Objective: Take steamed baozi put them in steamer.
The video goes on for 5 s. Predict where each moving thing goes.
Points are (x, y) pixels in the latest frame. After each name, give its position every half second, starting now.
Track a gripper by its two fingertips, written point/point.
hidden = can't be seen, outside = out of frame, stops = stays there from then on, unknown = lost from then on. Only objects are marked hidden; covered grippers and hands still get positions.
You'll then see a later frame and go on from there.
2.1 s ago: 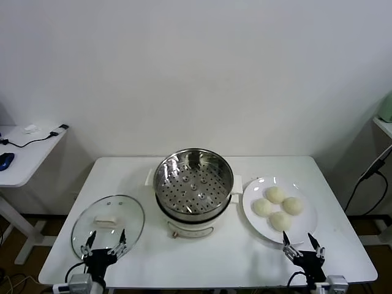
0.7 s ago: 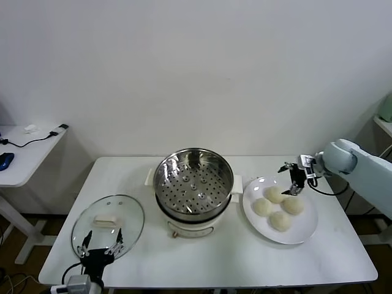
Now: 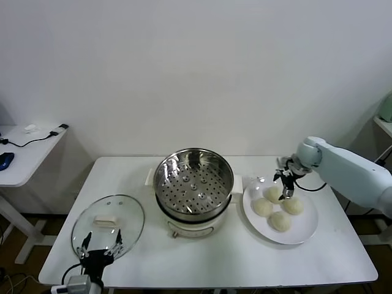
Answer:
white baozi: (275, 195) (274, 194) (273, 192) (256, 167) (212, 158) (196, 167) (193, 169) stops
robot's right gripper: (275, 184)/(280, 203) (276, 187)/(280, 205) (274, 184)/(278, 199) (245, 143)/(254, 159) (196, 159)/(214, 169) (187, 167)/(205, 170) (185, 168)/(202, 171) (181, 164)/(203, 168) (213, 138)/(233, 152) (264, 165)/(275, 185) (267, 191)/(273, 212)

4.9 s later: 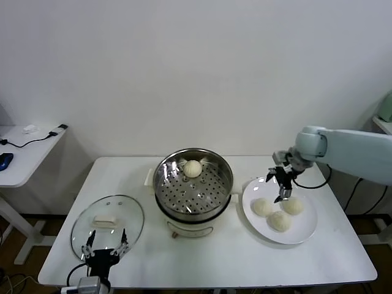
white baozi: (263, 207) (263, 207) (262, 207) (263, 205) (255, 165) (195, 157) (180, 176) (173, 184) stops
robot's right gripper: (268, 188)/(275, 209) (264, 196)/(268, 217) (263, 199)/(267, 217) (265, 195)/(268, 210) (247, 154)/(249, 169) (191, 157)/(193, 173) (176, 176)/(177, 192) (173, 177)/(174, 194) (184, 160)/(189, 182) (257, 162)/(264, 183) (286, 196)/(293, 219)

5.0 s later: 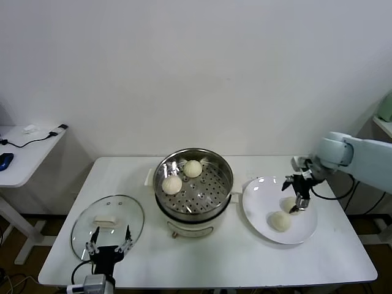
white baozi: (281, 221) (281, 221) (281, 221) (278, 211) (273, 188) (230, 165) (193, 189) (190, 204) stops
robot's right gripper: (286, 196)/(293, 219) (286, 209)/(291, 231) (280, 212)/(285, 233) (280, 213)/(284, 231) (273, 184)/(280, 200) (214, 161)/(230, 173) (182, 194)/(201, 196) (182, 207)/(200, 207) (186, 188)/(212, 191) (252, 149)/(269, 166) (291, 179)/(301, 200)

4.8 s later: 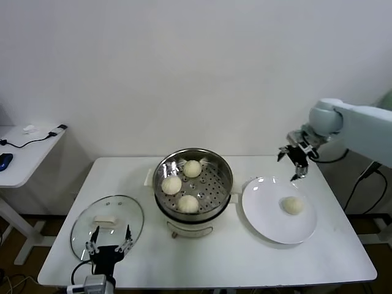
white baozi: (293, 206) (293, 206) (293, 206) (293, 204) (278, 179) (239, 165) (217, 175) (213, 183) (211, 185) stops
robot's left gripper: (99, 227)/(128, 225) (98, 229)/(127, 227) (98, 230)/(127, 228) (99, 230)/(128, 228) (102, 227)/(131, 226) (107, 225)/(135, 224) (106, 226)/(134, 225) (106, 226)/(134, 225) (105, 226)/(134, 225) (102, 223)/(132, 222) (99, 215)/(129, 215)
robot's right gripper: (283, 166)/(294, 186) (297, 191)/(305, 212) (295, 197)/(301, 217) (293, 200)/(297, 214) (284, 175)/(288, 188) (233, 155)/(236, 170) (215, 171)/(218, 186) (214, 179)/(216, 193) (210, 168)/(214, 190) (223, 128)/(218, 150) (272, 122)/(255, 136)

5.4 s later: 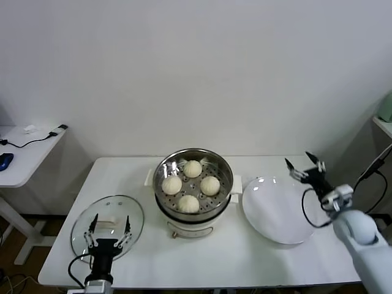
glass lid with white handle: (108, 229) (108, 229) (108, 229) (108, 229) (108, 229) (104, 227) (96, 221) (91, 208) (111, 191) (148, 186) (167, 183)
robot's left gripper: (98, 214)/(128, 216) (94, 217)/(117, 226) (95, 223)/(107, 233) (96, 214)/(104, 226) (97, 208)/(105, 220) (99, 210)/(102, 215) (98, 212)/(99, 213) (78, 192)/(79, 193) (94, 171)/(95, 173) (146, 165)/(147, 167) (181, 159)/(182, 160)
robot's right gripper: (306, 155)/(284, 162) (313, 202)/(290, 203) (314, 215)/(290, 214) (315, 218)/(291, 216) (315, 222)/(291, 220) (313, 224)/(289, 222) (312, 226)/(289, 224) (312, 225)/(288, 224) (307, 223)/(283, 222) (305, 224)/(281, 224) (307, 227)/(283, 227)

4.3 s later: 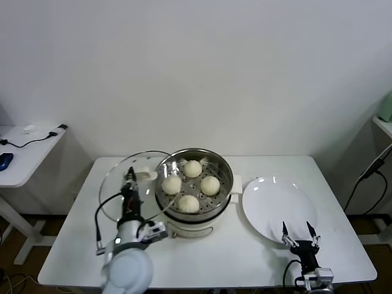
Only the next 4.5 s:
glass lid with white handle: (140, 187) (160, 184) (179, 182) (194, 180) stops
robot's left gripper: (126, 168)/(127, 169) (170, 162)/(171, 163) (190, 156)/(190, 158) (190, 160)/(190, 161) (188, 162)/(188, 163) (190, 161)/(191, 168) (185, 154)/(192, 170) (136, 163)/(162, 174) (98, 195)/(124, 199) (92, 212)/(118, 213)
robot's right gripper: (305, 224)/(281, 224) (306, 225)/(282, 225) (307, 229)/(283, 229) (307, 230)/(283, 229) (307, 230)/(283, 230) (306, 228)/(281, 228) (302, 227)/(278, 227) (298, 219)/(274, 220) stops

